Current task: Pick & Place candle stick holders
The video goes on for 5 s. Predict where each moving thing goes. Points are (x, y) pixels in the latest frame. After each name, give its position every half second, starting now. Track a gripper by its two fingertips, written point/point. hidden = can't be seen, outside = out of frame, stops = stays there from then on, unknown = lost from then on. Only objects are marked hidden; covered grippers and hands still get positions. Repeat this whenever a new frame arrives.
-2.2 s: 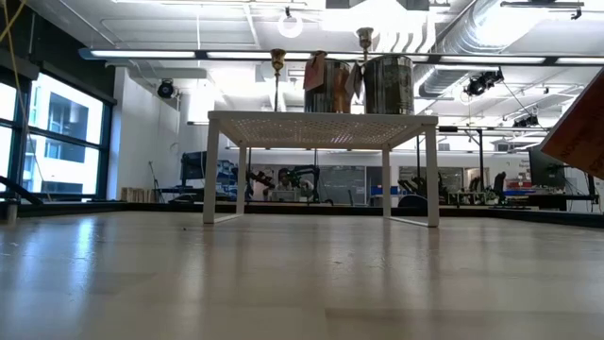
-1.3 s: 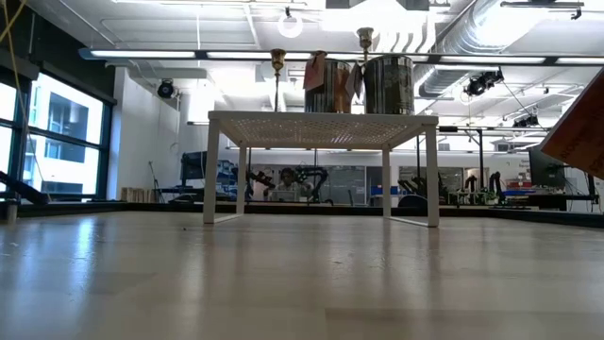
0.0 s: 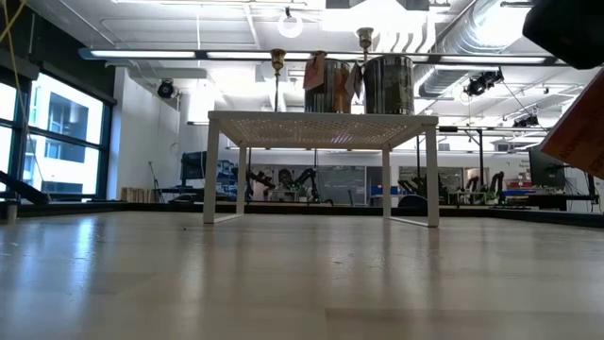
metal canister with orange tag: (590, 132) (590, 132) (590, 118) (580, 121) (583, 102) (586, 87) (587, 86) (583, 64) (528, 22) hidden hidden
robot's right gripper: outside outside outside outside outside/(600, 105) outside outside outside outside outside outside

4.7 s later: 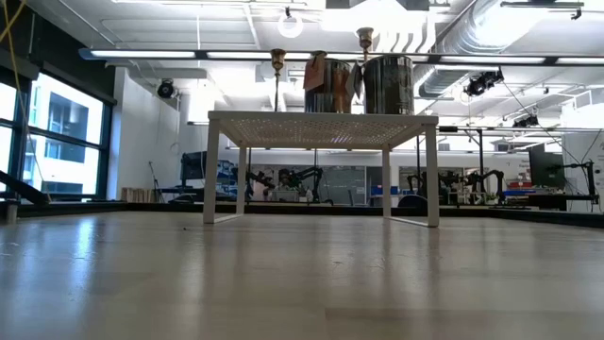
metal canister with orange tag: hidden hidden hidden hidden hidden hidden hidden hidden (261, 27) (228, 108) (143, 183)
robot's left gripper: outside outside outside outside outside outside outside outside outside (255, 3)/(278, 3) (262, 1)/(262, 1)

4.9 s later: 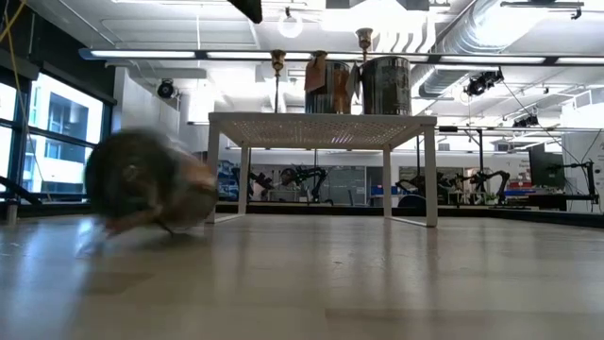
metal canister with orange tag: (151, 182) (113, 188) (135, 189) (134, 189) (133, 189) (119, 188) (111, 188) (119, 188) (129, 188) stops
robot's left gripper: (262, 5)/(263, 5) outside outside outside outside outside outside outside outside (129, 51)/(208, 41) (124, 84)/(212, 81)

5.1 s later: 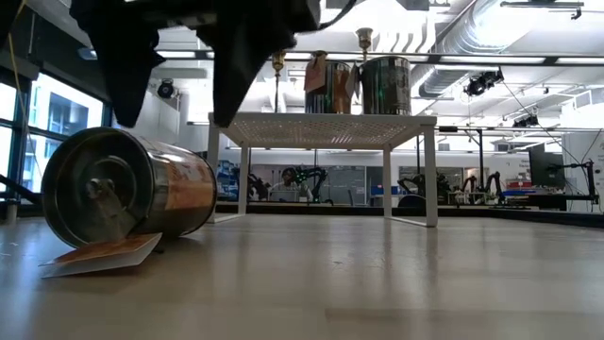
metal canister with orange tag: (129, 188) (123, 188) (125, 188) (135, 185) (142, 185) (145, 186) (157, 183) (242, 55) (215, 9) hidden hidden
robot's left gripper: (136, 92)/(226, 87) (118, 95)/(203, 102) (109, 116)/(184, 134) (109, 148)/(178, 174) (119, 195)/(174, 234) (139, 199)/(186, 236) (145, 189)/(191, 223) (220, 83)/(277, 77) outside outside outside

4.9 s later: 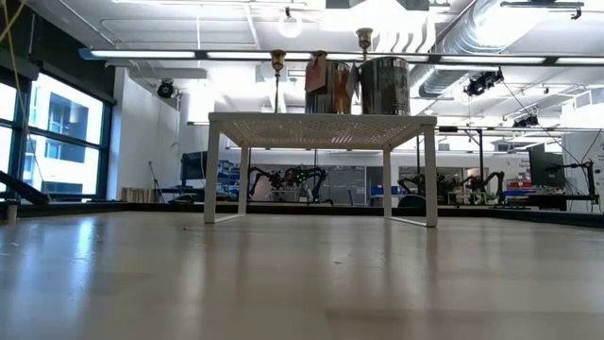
metal canister with orange tag: hidden (233, 2) hidden hidden hidden (234, 19) (221, 45) (224, 59) (231, 71) (235, 78) (237, 81)
robot's left gripper: outside outside outside outside outside (270, 2)/(243, 23) (246, 27)/(209, 44) (251, 42)/(212, 55) (258, 61)/(217, 69) (263, 73)/(223, 81) (265, 84)/(224, 89)

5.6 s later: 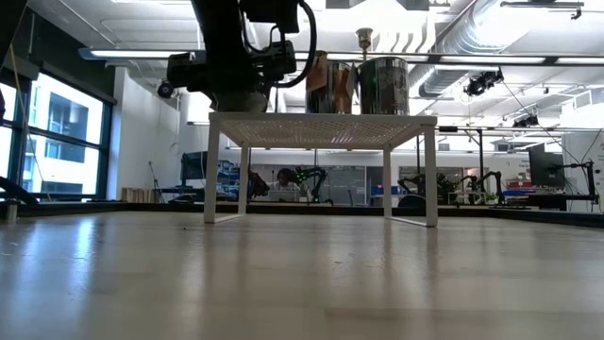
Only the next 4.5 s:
robot's left gripper: (267, 90)/(225, 94) (267, 90)/(225, 96) (277, 93)/(231, 107) (270, 97)/(222, 105) (269, 100)/(220, 106) (265, 102)/(216, 108) (265, 105)/(215, 111) (279, 94)/(229, 104) (273, 94)/(222, 102) (275, 93)/(224, 102)

